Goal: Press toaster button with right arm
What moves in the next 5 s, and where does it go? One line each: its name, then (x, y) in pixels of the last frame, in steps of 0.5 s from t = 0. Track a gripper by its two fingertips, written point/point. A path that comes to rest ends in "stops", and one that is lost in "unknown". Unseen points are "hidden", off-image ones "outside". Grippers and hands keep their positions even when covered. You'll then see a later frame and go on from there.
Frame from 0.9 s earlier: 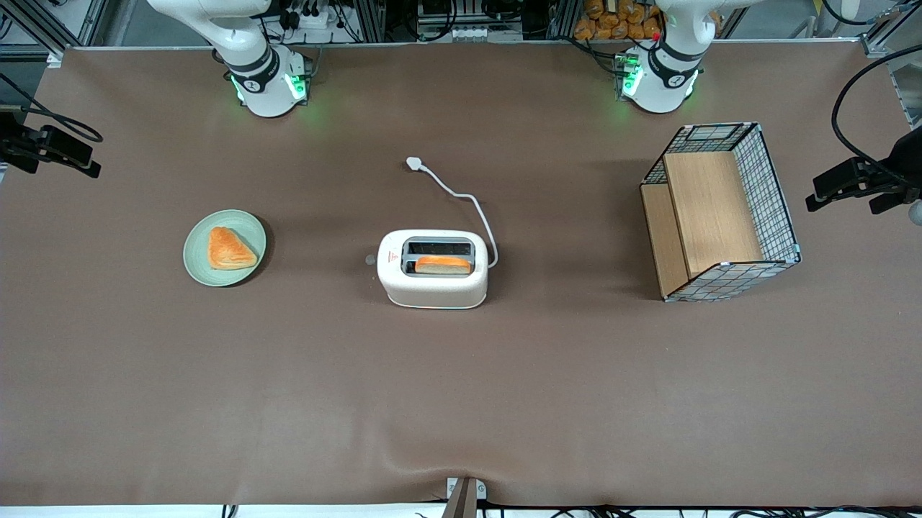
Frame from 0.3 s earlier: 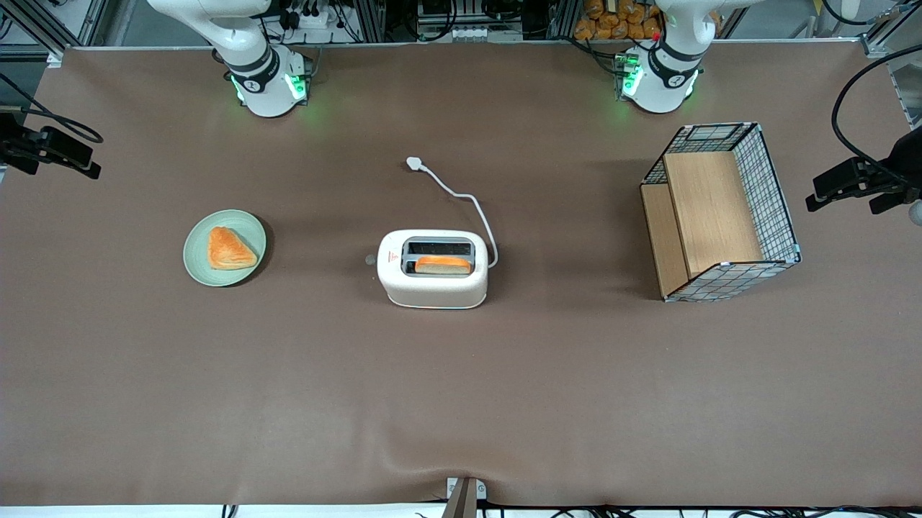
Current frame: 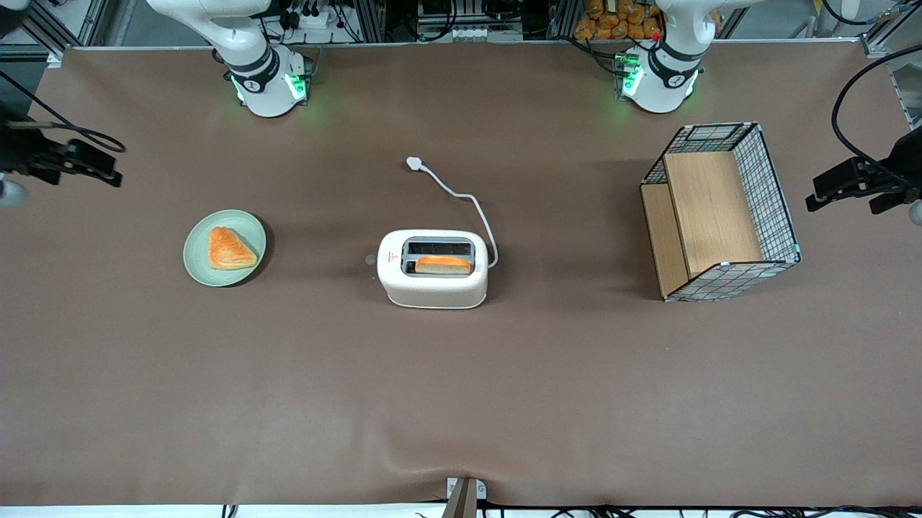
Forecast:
gripper: (61, 180)/(118, 182) (152, 206)/(199, 201) (229, 235)/(269, 229) (277, 245)/(315, 238) (324, 254)/(352, 247) (352, 252)/(354, 252) (366, 259)/(366, 259) (369, 258)/(369, 258) (372, 262)/(372, 262) stops

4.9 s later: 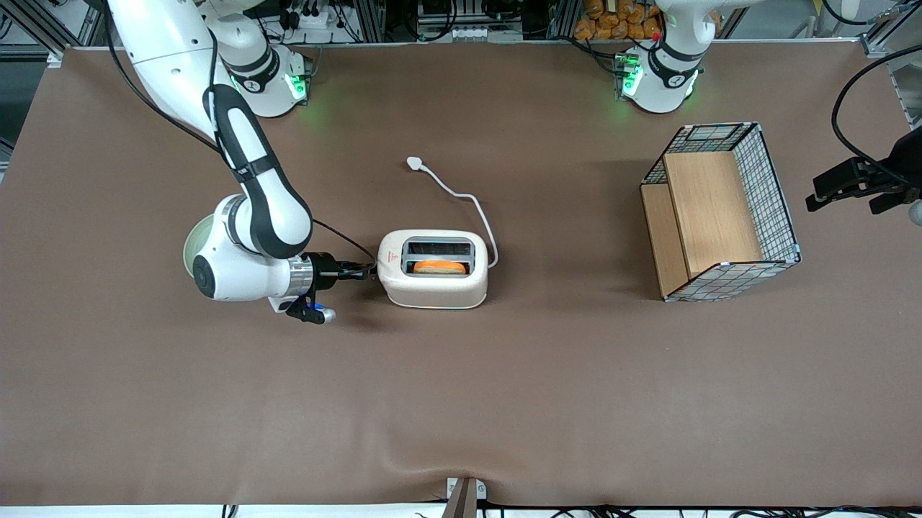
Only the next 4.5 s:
gripper: (375, 268)/(375, 268) (372, 269)/(372, 269) (322, 276)/(344, 277) (248, 275)/(285, 273) (175, 259)/(218, 258) (100, 236)/(149, 234) (78, 204)/(128, 201) (77, 180)/(130, 179) (64, 169)/(118, 169) (48, 171)/(104, 171)

